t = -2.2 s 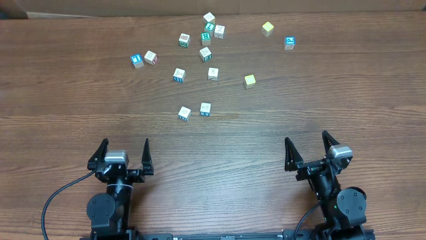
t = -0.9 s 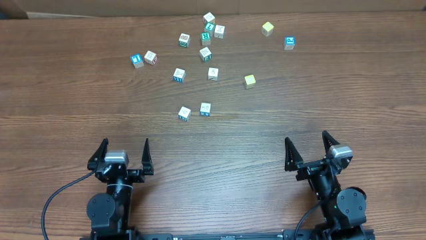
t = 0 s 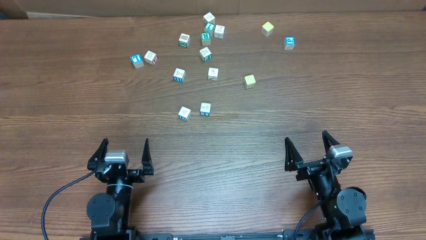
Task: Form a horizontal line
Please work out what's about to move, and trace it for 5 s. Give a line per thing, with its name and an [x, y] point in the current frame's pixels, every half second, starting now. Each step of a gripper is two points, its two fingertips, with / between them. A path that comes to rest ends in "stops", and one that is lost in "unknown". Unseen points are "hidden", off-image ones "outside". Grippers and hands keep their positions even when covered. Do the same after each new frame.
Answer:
robot's left gripper: [107, 141]/[144, 141] [107, 141]/[144, 141] [107, 141]/[144, 141] [107, 141]/[144, 141] [107, 141]/[144, 141] [107, 141]/[144, 141] [107, 141]/[144, 141] [106, 141]/[143, 141] [114, 140]/[151, 144] [100, 135]/[143, 141] [80, 89]/[129, 97]

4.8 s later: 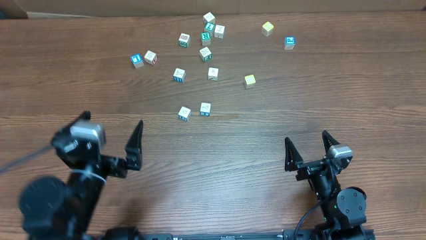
white block with blue letter side: [205, 109] [205, 109] [205, 109] [205, 109] [205, 109] [205, 109] [205, 109] hidden hidden [214, 96] [214, 96]
robot's left gripper: [88, 112]/[136, 119] [76, 56]/[126, 61] [108, 60]/[144, 55] [158, 77]/[158, 77] [179, 89]/[179, 89] [203, 105]/[203, 105] [204, 112]/[206, 112] [206, 115]/[208, 115] [203, 116]/[209, 117] [209, 96]/[219, 97] [206, 94]/[222, 96]

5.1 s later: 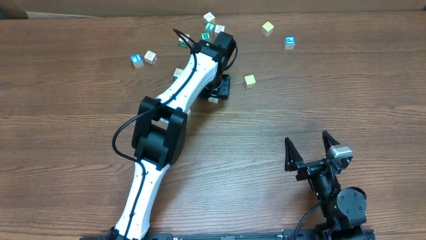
robot's left gripper: [205, 96]/[221, 97] [193, 107]/[215, 111] [182, 102]/[205, 108] [178, 112]/[194, 116] [178, 112]/[193, 115] [174, 88]/[189, 90] [176, 98]/[185, 100] [169, 101]/[181, 102] [174, 106]/[186, 107] [178, 112]/[190, 114] [181, 111]/[189, 113]

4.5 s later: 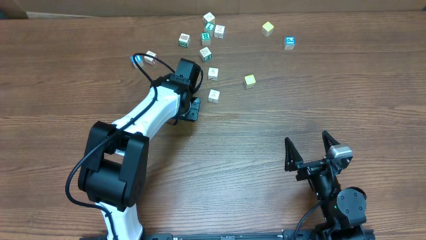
white block with blue picture side: hidden hidden hidden [176, 131] [187, 135] hidden hidden hidden hidden hidden [233, 135]
robot's left gripper: [178, 112]/[190, 114] [181, 111]/[189, 113] [179, 122]/[182, 122] [173, 128]/[176, 128] [182, 135]/[185, 134] [220, 135]/[223, 134] [228, 133]/[232, 133] [227, 134]/[236, 132] [229, 134]/[235, 133] [226, 137]/[239, 134] [223, 77]/[240, 76]

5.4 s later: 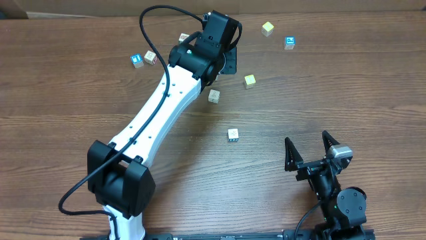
white block with blue letter side: [214, 96] [214, 96] [214, 96] [214, 96] [214, 97] [214, 98] [213, 99] [212, 99] [210, 107] [216, 131] [216, 135]
robot's left gripper: [218, 57]/[225, 57] [215, 78]/[225, 80] [212, 89]/[221, 90] [209, 90]/[220, 92] [207, 91]/[219, 93] [206, 97]/[217, 98] [209, 96]/[218, 96] [210, 96]/[216, 96] [202, 102]/[208, 102] [216, 128]/[222, 128] [209, 134]/[214, 133]

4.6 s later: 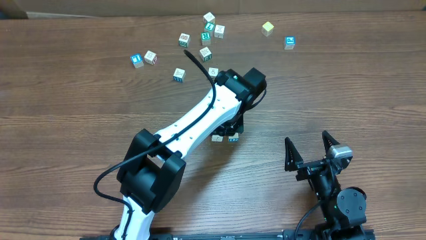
robot's left gripper: [214, 132]/[220, 132] [209, 133]/[214, 133] [208, 135]/[218, 135] [204, 130]/[217, 129] [203, 125]/[213, 124] [196, 127]/[196, 127] [202, 135]/[202, 135] [210, 137]/[210, 137] [211, 136]/[211, 136] [214, 137]/[214, 137] [214, 138]/[215, 138]

